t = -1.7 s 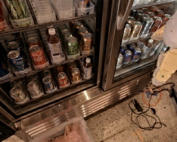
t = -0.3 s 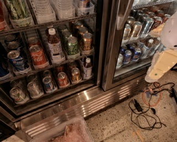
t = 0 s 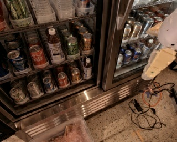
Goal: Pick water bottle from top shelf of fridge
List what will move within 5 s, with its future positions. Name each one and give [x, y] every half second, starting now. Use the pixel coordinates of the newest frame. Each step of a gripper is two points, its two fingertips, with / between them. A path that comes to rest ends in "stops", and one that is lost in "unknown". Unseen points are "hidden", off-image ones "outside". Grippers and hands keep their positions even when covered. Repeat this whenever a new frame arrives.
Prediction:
robot gripper: [144, 78]/[147, 32] [137, 73]/[142, 29] [133, 70]/[138, 26] [130, 68]/[136, 24] [126, 65]/[130, 20] [123, 63]/[126, 17] [118, 60]/[122, 14] [109, 55]/[116, 9] [99, 51]/[107, 6] [91, 47]/[100, 4] [88, 47]/[98, 4]

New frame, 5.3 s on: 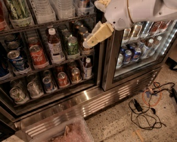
robot gripper: [84, 45]/[95, 3] [79, 43]/[91, 1] [74, 42]/[88, 1] [70, 42]/[85, 2] [67, 39]/[82, 0] [64, 38]/[80, 0] [61, 37]/[77, 0] [58, 36]/[74, 0] [58, 34]/[74, 0] [58, 34]/[73, 0] [57, 32]/[73, 0]

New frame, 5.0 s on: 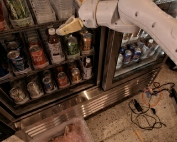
robot gripper: [57, 32]/[73, 0] [54, 31]/[70, 0] [52, 29]/[68, 0] [52, 28]/[68, 0] [53, 26]/[69, 0] [53, 25]/[69, 0] [52, 23]/[68, 0] [50, 22]/[66, 0] [49, 19]/[66, 0] [49, 16]/[66, 0] [49, 14]/[66, 0]

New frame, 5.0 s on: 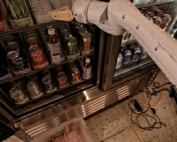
clear plastic water bottle: [64, 7] [64, 7] [64, 7] [64, 7] [64, 7] [64, 7] [64, 7] [64, 7] [64, 7] [64, 6] [63, 3]
robot gripper: [49, 14]/[66, 0] [50, 10]/[66, 0] [50, 7]/[67, 0] [51, 4]/[66, 0] [50, 4]/[66, 0] [51, 5]/[65, 0] [53, 6]/[65, 0] [54, 5]/[65, 0] [54, 5]/[65, 0] [54, 4]/[65, 0] [53, 0]/[65, 0]

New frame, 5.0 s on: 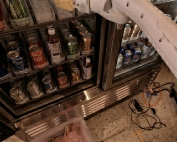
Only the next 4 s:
clear plastic water bottle: [63, 3] [62, 4] [61, 8] [61, 12] [62, 12] [62, 12] [62, 12] [62, 14] [63, 16]
robot gripper: [53, 0]/[65, 0] [52, 2]/[65, 0] [52, 10]/[66, 0] [54, 19]/[67, 6] [55, 20]/[68, 7] [55, 20]/[68, 7] [54, 19]/[68, 7] [56, 21]/[69, 9] [58, 24]/[69, 12]

